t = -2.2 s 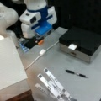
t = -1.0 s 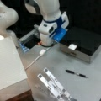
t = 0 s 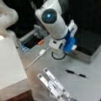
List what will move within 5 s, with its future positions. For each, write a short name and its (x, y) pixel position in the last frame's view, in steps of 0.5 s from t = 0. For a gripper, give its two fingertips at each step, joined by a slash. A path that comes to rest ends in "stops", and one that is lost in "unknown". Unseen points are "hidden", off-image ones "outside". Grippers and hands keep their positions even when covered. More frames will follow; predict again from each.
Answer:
gripper: (65, 50)/(72, 39) (67, 52)/(73, 41) (68, 53)/(73, 41) (70, 54)/(74, 42) (70, 55)/(73, 43) (69, 55)/(72, 43) (70, 52)/(71, 46) (71, 49)/(71, 48) (71, 49)/(71, 49) (71, 52)/(72, 46) (72, 54)/(75, 43)

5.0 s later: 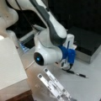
black jewelry box lid: (82, 38) (82, 38) (82, 38) (82, 38) (82, 38) (82, 38) (83, 36) (83, 33) (85, 29) (86, 25) (87, 23)
gripper: (72, 54)/(75, 43) (73, 54)/(75, 42) (73, 54)/(75, 42) (74, 51)/(75, 45) (75, 47)/(75, 46) (75, 47)/(75, 46) (77, 42)/(77, 41) (79, 37)/(79, 37) (82, 27)/(83, 26) (83, 21)/(84, 20) (84, 18)/(84, 17)

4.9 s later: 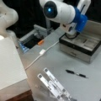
black jewelry box lid: (86, 24) (88, 22) (89, 20) (90, 19) (91, 19) (92, 19) stops
gripper: (83, 19)/(84, 18) (87, 13)/(87, 12) (89, 10)/(90, 9) (93, 8)/(93, 6) (95, 12)/(99, 3) (98, 13)/outside (99, 12)/outside (99, 10)/outside (94, 9)/outside (79, 16)/(87, 2) (66, 22)/(74, 9)

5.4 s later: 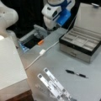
gripper: (58, 26)/(67, 16) (48, 28)/(58, 20) (40, 26)/(49, 20) (38, 27)/(46, 21) (39, 27)/(44, 24) (40, 29)/(40, 29) (35, 34)/(35, 34) (35, 35)/(35, 35) (40, 39)/(40, 39) (40, 40)/(40, 40) (42, 43)/(42, 43)

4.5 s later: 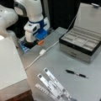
gripper: (40, 40)/(40, 40) (42, 43)/(42, 43) (42, 45)/(42, 45) (42, 46)/(42, 46) (43, 48)/(43, 48) (43, 49)/(43, 49) (44, 48)/(44, 48) (46, 47)/(46, 47) (44, 46)/(44, 46) (41, 41)/(41, 41) (42, 43)/(42, 43)

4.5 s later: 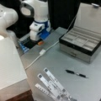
gripper: (41, 41)/(41, 41) (42, 43)/(42, 43) (42, 47)/(42, 47) (42, 49)/(42, 49) (43, 49)/(43, 49) (44, 50)/(44, 50) (45, 50)/(45, 50) (45, 50)/(45, 50) (43, 47)/(43, 47) (42, 44)/(42, 44) (41, 43)/(41, 43)

